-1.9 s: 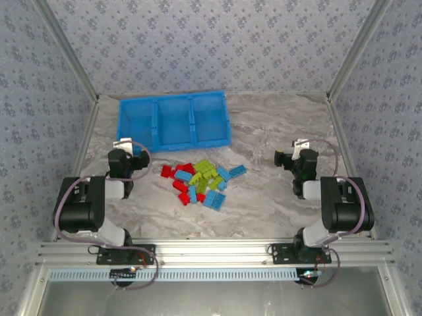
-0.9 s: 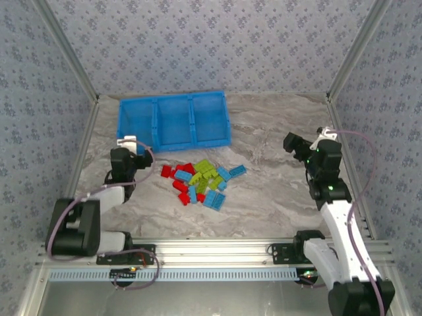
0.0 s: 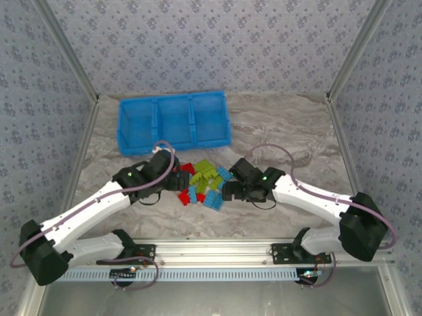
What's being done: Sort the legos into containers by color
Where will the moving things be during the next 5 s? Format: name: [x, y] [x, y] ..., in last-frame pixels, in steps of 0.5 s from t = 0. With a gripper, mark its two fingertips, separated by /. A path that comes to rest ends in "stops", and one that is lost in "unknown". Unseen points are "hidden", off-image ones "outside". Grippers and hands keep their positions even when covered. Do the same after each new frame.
long blue brick: [183, 176] [183, 176] [183, 176] [181, 174] [178, 168] [177, 168] [169, 160] [150, 139] [139, 126] stops
small red brick: [180, 169] hidden hidden hidden hidden hidden [183, 155] stops
robot's left gripper: [161, 175]/[183, 177] [171, 180]/[187, 171] [173, 181]/[188, 171] [175, 177]/[185, 172] [172, 169]/[187, 162] [172, 170]/[181, 167] [173, 165]/[179, 163] [130, 120]/[135, 116] [129, 118]/[139, 112] [170, 146]/[181, 150] [163, 169]/[174, 179]
robot's right gripper: [228, 194]/[251, 195] [220, 190]/[244, 191] [223, 190]/[247, 192] [223, 193]/[248, 194] [223, 192]/[247, 193] [224, 193]/[248, 193] [222, 190]/[247, 190] [222, 186]/[247, 186] [231, 185]/[257, 187] [227, 173]/[251, 179] [209, 170]/[220, 170]

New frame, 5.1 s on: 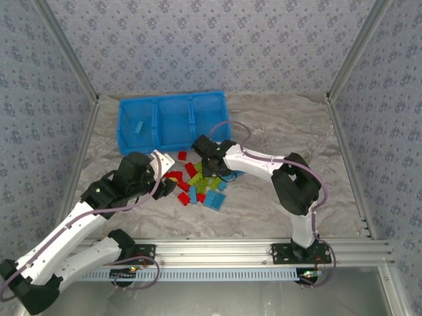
robot's left gripper: [163, 169]/[174, 179] [161, 168]/[173, 179] [160, 168]/[172, 178] [160, 168]/[172, 178] [159, 168]/[171, 178] [156, 168]/[169, 179] [163, 163]/[174, 164] [175, 157]/[186, 157] [180, 158]/[186, 158] [178, 130]/[184, 130] [171, 119]/[181, 118]
robot's right gripper: [209, 172]/[220, 171] [200, 171]/[216, 169] [206, 171]/[217, 171] [210, 171]/[216, 171] [211, 134]/[217, 134] [203, 118]/[215, 117] [214, 120]/[232, 116] [228, 181]/[251, 173] [231, 182]/[254, 176] stops

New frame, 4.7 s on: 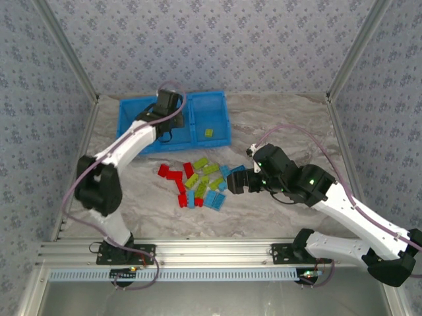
long blue brick: [238, 171] [238, 171] [238, 171] [238, 171] hidden hidden hidden [140, 138] hidden [138, 142] [138, 142]
robot's left gripper: [172, 118]/[177, 117] [169, 118]/[179, 117] [226, 151]/[235, 157] [238, 163]/[247, 172] [238, 169]/[240, 171] [222, 137]/[227, 139] [142, 128]/[147, 127] [132, 125]/[141, 121] [154, 150]/[167, 152] [145, 188]/[168, 187] [145, 189]/[169, 189]
robot's right gripper: [231, 180]/[255, 176] [229, 179]/[253, 174] [251, 173]/[277, 173] [264, 182]/[288, 183] [264, 182]/[288, 184] [259, 184]/[283, 186] [252, 183]/[276, 184] [251, 183]/[275, 184] [206, 178]/[230, 175] [182, 172]/[198, 167] [186, 176]/[195, 172]

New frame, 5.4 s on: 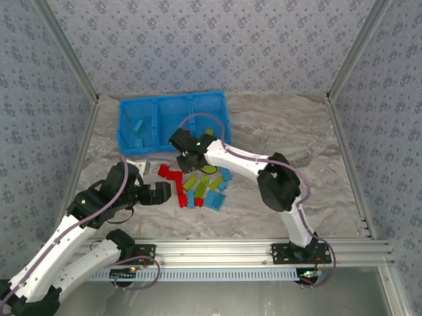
long green brick: [190, 182] [190, 182] [190, 182] [190, 183] [190, 183] [191, 184] [192, 179] hidden hidden [204, 123] [204, 123]
robot's left gripper: [145, 189]/[168, 188] [133, 184]/[157, 180] [134, 183]/[159, 178] [162, 178]/[180, 177] [189, 173]/[199, 177] [192, 178]/[198, 181] [195, 167]/[199, 169] [209, 111]/[214, 112] [213, 111]/[224, 112] [218, 163]/[232, 159] [218, 173]/[231, 169]
robot's right gripper: [186, 166]/[193, 164] [170, 124]/[177, 121] [165, 128]/[176, 124] [195, 135]/[213, 129] [239, 185]/[257, 179] [234, 188]/[253, 182] [233, 179]/[253, 175] [240, 172]/[261, 171] [248, 176]/[270, 177] [257, 176]/[283, 178] [259, 177]/[285, 180]

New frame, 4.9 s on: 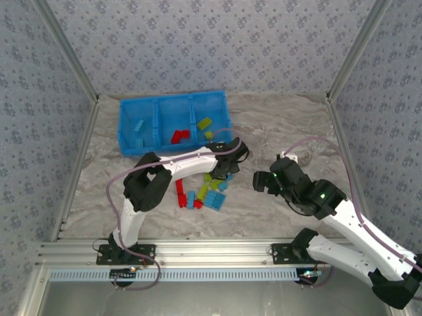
long blue brick: [226, 173] [226, 173] [218, 151] hidden hidden hidden [144, 138] hidden [144, 138] stops
robot's left gripper: [217, 172]/[230, 168] [222, 173]/[228, 172] [202, 135]/[208, 133] [170, 126]/[176, 124] [166, 120]/[172, 118] [131, 124]/[137, 121] [133, 123]/[144, 118] [170, 150]/[184, 157] [176, 180]/[190, 199] [169, 177]/[183, 198] [162, 172]/[179, 192]
robot's right gripper: [259, 177]/[285, 179] [255, 178]/[280, 180] [243, 175]/[267, 176] [247, 176]/[270, 177] [247, 177]/[270, 178] [247, 177]/[271, 178] [247, 177]/[271, 178] [221, 174]/[244, 174] [198, 171]/[219, 167] [204, 171]/[216, 169] [203, 126]/[215, 124]

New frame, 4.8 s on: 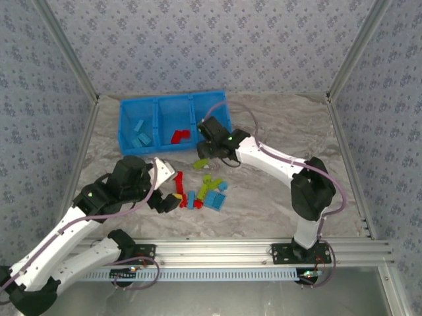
red brick: hidden hidden hidden [163, 171] [163, 171] [164, 171] hidden hidden [177, 117] stops
robot's left gripper: [164, 175]/[180, 196] [162, 172]/[178, 192] [149, 165]/[171, 180] [141, 168]/[164, 167] [155, 170]/[170, 169] [162, 166]/[169, 166] [169, 127]/[176, 126] [167, 122]/[178, 121] [163, 161]/[180, 177] [166, 181]/[181, 200] [167, 182]/[180, 203]
robot's right gripper: [204, 150]/[216, 147] [198, 119]/[214, 116] [202, 115]/[222, 111] [210, 164]/[230, 152] [206, 183]/[226, 172] [203, 183]/[223, 172] [205, 178]/[226, 167] [213, 174]/[236, 167] [194, 171]/[214, 161] [193, 168]/[208, 159] [202, 166]/[214, 160]

